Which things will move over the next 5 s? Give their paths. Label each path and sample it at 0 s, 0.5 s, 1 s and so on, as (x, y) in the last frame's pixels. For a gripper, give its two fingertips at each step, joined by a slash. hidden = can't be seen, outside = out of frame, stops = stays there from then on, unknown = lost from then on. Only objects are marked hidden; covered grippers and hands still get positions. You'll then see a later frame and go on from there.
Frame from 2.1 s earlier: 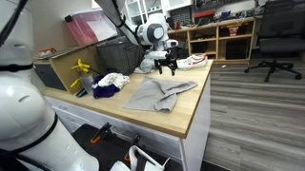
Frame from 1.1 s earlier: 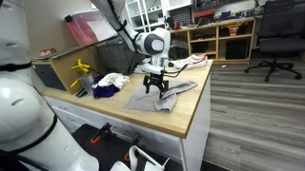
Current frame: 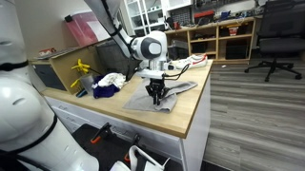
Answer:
gripper: (159, 105)/(155, 104) (156, 106)/(156, 105) (159, 103)/(151, 102) (161, 103)/(151, 102) (157, 103)/(155, 103) (159, 102)/(159, 101) (177, 100)/(177, 100) (185, 99)/(180, 98) (186, 94)/(173, 93) (164, 94)/(153, 93) (150, 101)/(146, 100)

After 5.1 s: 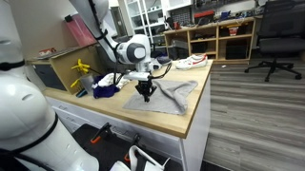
grey towel: (161, 96) (160, 96) (158, 98) (154, 99) stops
gripper: (149, 101)/(146, 101) (144, 102)/(144, 102) (137, 103)/(137, 103) (128, 107)/(127, 107) (138, 103)/(129, 102) (155, 91)/(142, 88) (164, 86)/(150, 83) (159, 76)/(145, 73) (153, 65)/(139, 63) (152, 63)/(138, 63) (150, 73)/(138, 73)

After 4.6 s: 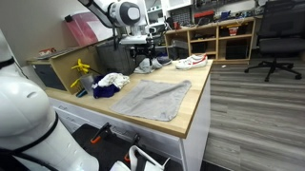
gripper: (151, 65)/(138, 65) (150, 75)/(140, 74) (150, 81)/(147, 81) (147, 85)/(147, 85) (145, 85)/(145, 85) (144, 84)/(144, 84) (141, 84)/(141, 84) (144, 76)/(137, 77) (144, 68)/(131, 68) (141, 58)/(126, 58) (133, 52)/(119, 51)

